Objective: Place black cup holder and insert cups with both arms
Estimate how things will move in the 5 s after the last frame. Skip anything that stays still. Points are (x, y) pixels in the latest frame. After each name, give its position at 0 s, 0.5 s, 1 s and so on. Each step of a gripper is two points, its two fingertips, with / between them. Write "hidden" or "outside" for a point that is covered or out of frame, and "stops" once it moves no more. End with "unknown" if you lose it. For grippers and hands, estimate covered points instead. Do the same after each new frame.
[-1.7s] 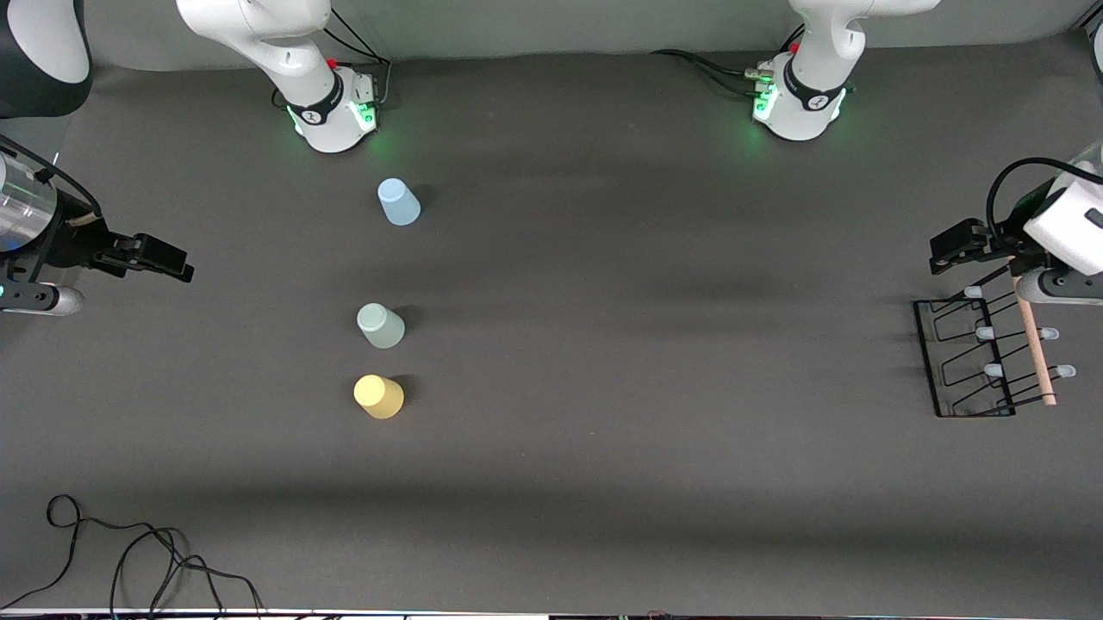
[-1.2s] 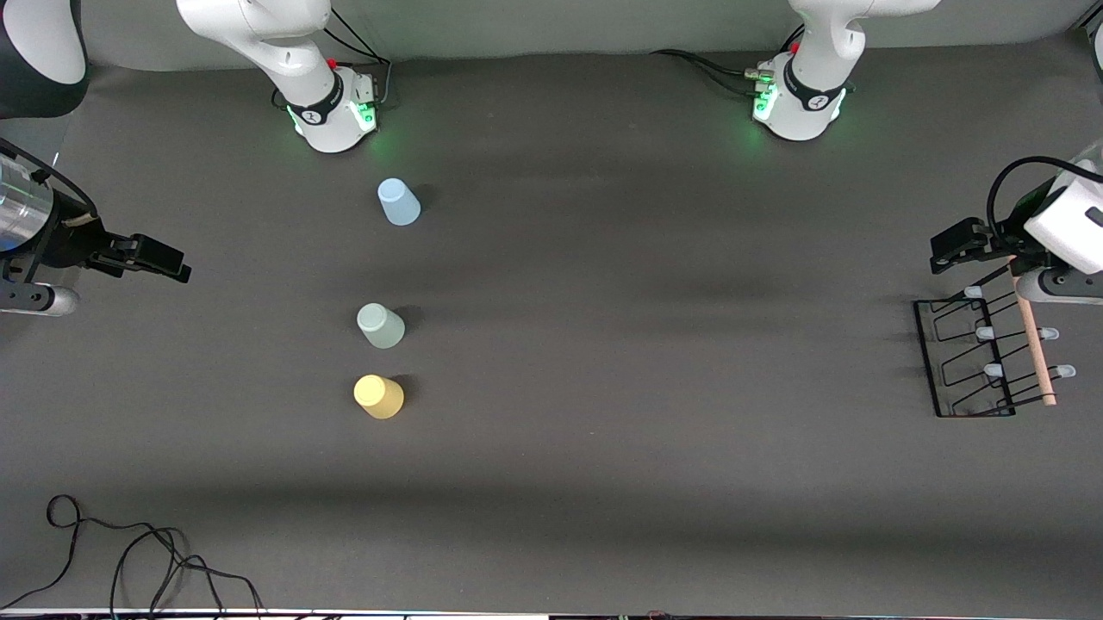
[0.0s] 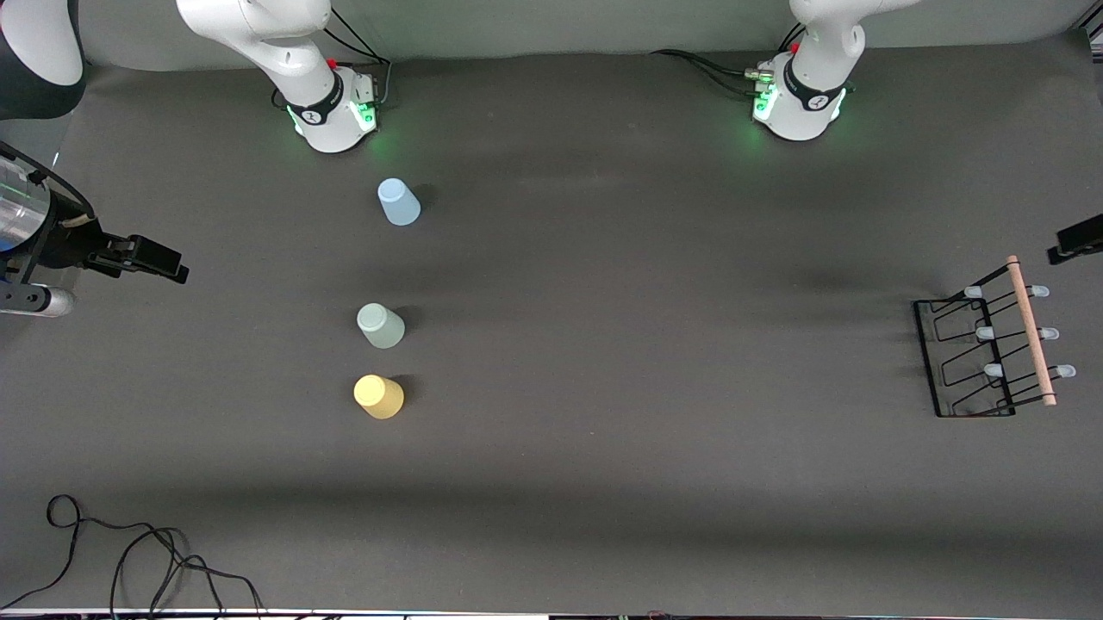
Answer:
black wire cup holder with wooden handle: (993, 344) (993, 344) (993, 344) (993, 344) (993, 344) (1002, 341) (1023, 334) (993, 330) (819, 331) (642, 324) (557, 328)
robot's left gripper: (1058, 258)/outside (1080, 259)/outside (1029, 297)/(1090, 299) (996, 317)/(1051, 320) (1009, 323)/(1037, 325) (1025, 321)/(1034, 321) (1101, 303)/outside (1038, 305)/(1050, 307) (820, 296)/(831, 296) (637, 290)/(647, 289) (544, 283)/(553, 282)
robot's right gripper: (123, 271)/(184, 277) (123, 271)/(184, 277) (124, 271)/(184, 277) (123, 272)/(183, 277) (123, 272)/(183, 277) (123, 272)/(183, 277) (123, 272)/(183, 277) (122, 272)/(183, 277) (140, 274)/(200, 277) (212, 285)/(269, 286) (275, 297)/(327, 299)

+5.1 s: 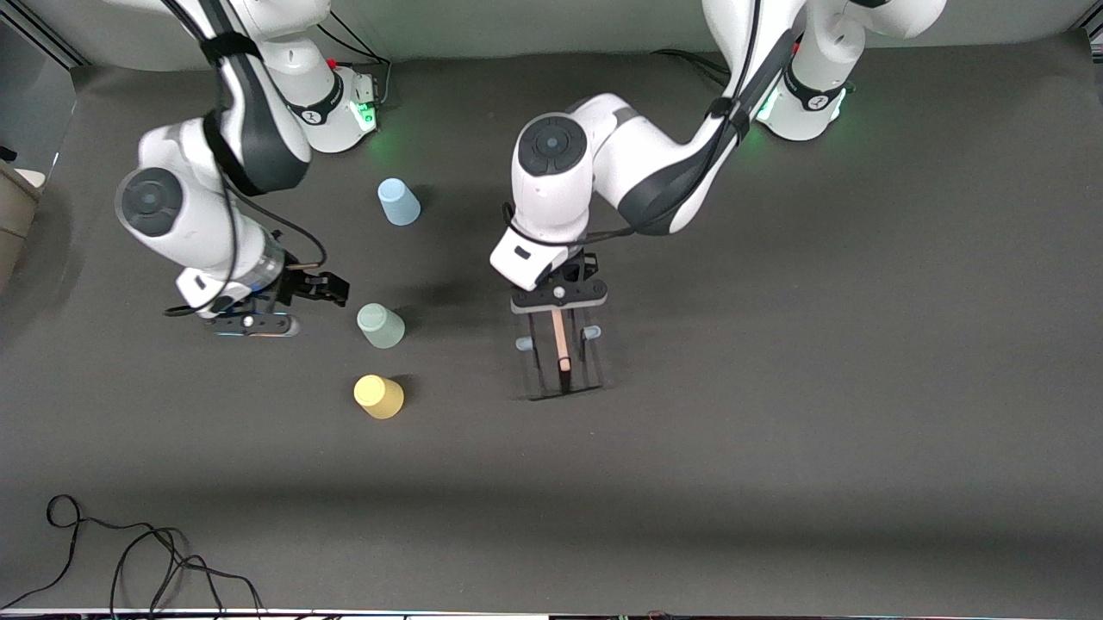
pale green cup: (381, 325) (381, 325) (381, 325) (379, 334) (379, 339) (379, 340) (380, 342) (379, 342) (370, 323) (457, 289) (481, 284)
robot's left gripper: (547, 294)/(556, 293) (546, 309)/(554, 308) (539, 313)/(548, 312) (537, 314)/(545, 313) (520, 320)/(554, 318) (573, 314)/(632, 313) (739, 294)/(810, 297) (846, 259)/(921, 263) (902, 258)/(977, 259) (920, 258)/(995, 257) (918, 257)/(993, 257)
robot's right gripper: (292, 301)/(342, 302) (332, 311)/(377, 310) (352, 312)/(395, 312) (363, 315)/(392, 315) (360, 309)/(371, 309) (358, 316)/(388, 318) (359, 327)/(401, 331) (364, 334)/(394, 337) (339, 309)/(372, 315) (455, 266)/(485, 277) (469, 263)/(500, 276)

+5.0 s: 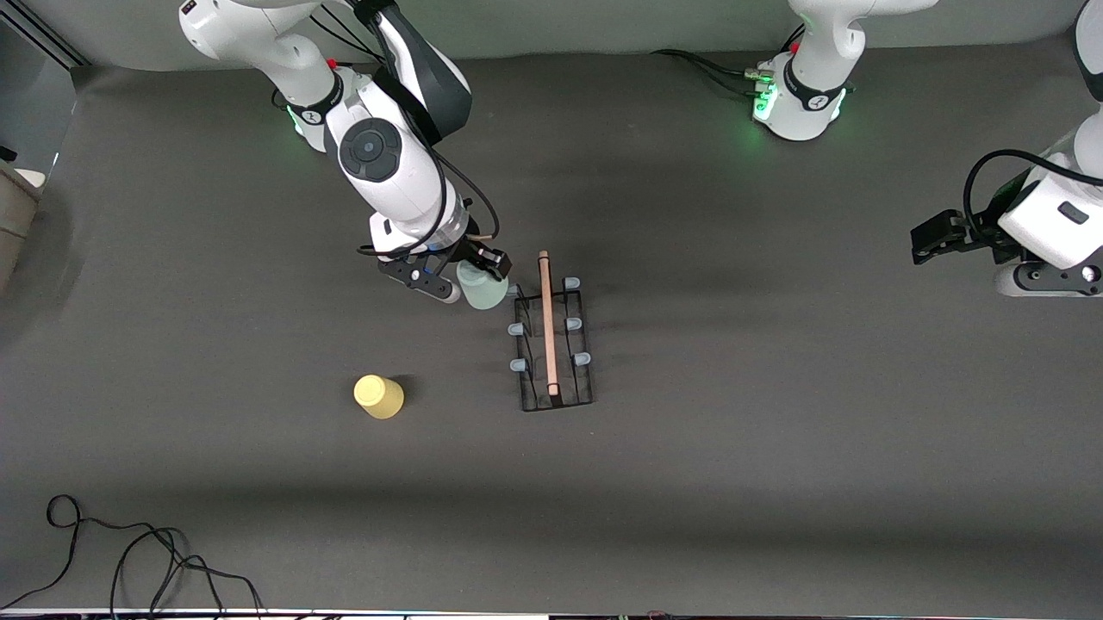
pale green cup: (481, 284) (503, 289) (514, 301) stops
yellow cup: (379, 396) (379, 396) (379, 396) (379, 396) (379, 396) (384, 394) (418, 380) (453, 366) (487, 362) (510, 372) (516, 372)
robot's right gripper: (469, 263)/(500, 276) (490, 268)/(520, 281) (487, 274)/(530, 292) (377, 325)/(426, 339) (326, 379)/(371, 390) (346, 383)/(389, 393) (362, 389)/(391, 398) (396, 357)/(425, 374) (475, 341)/(503, 362) (499, 352)/(526, 373) (501, 352)/(534, 377)

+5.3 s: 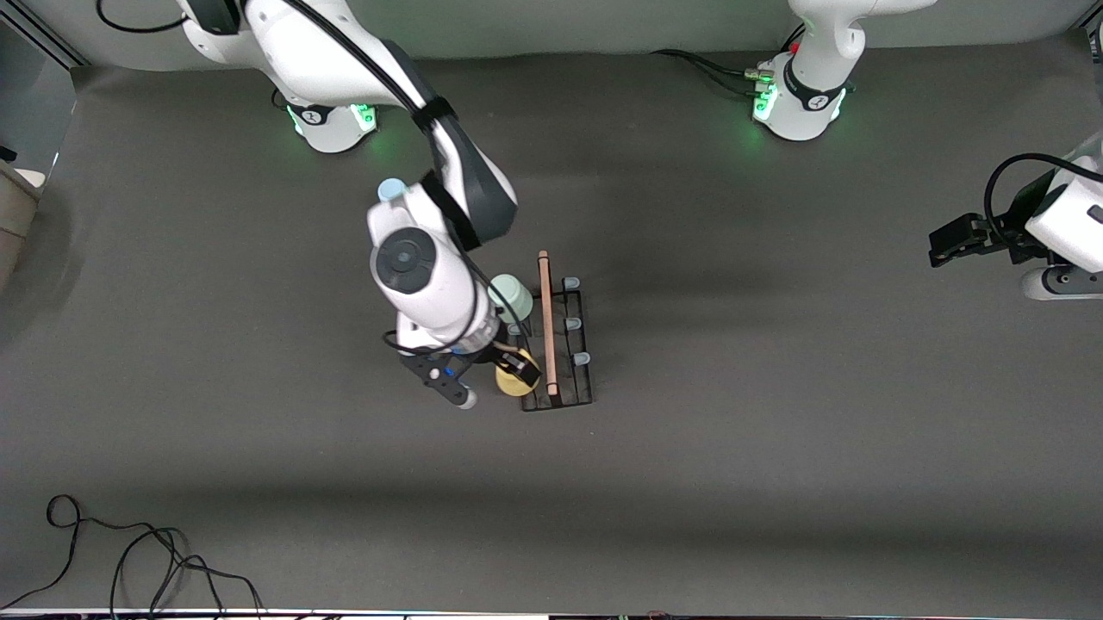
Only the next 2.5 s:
robot's right gripper: (487, 351)/(528, 379) (316, 313)/(372, 329) (126, 272)/(190, 276) (110, 291)/(175, 294) (108, 294)/(173, 293) (108, 277)/(169, 275)

